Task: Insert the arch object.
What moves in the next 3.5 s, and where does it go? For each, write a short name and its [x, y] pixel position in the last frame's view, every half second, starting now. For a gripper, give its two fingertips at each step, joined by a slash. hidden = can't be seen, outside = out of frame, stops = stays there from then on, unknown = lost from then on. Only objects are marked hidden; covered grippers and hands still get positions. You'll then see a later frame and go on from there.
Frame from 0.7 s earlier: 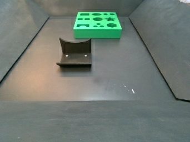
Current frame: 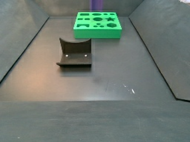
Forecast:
purple arch peg: [96, 4] [91, 6] [87, 9] [84, 11] [82, 13] [82, 14] [83, 15] [83, 16]
robot gripper: outside outside outside outside outside [73, 5]/[89, 4] [74, 9]/[90, 8] [75, 11]/[90, 11]

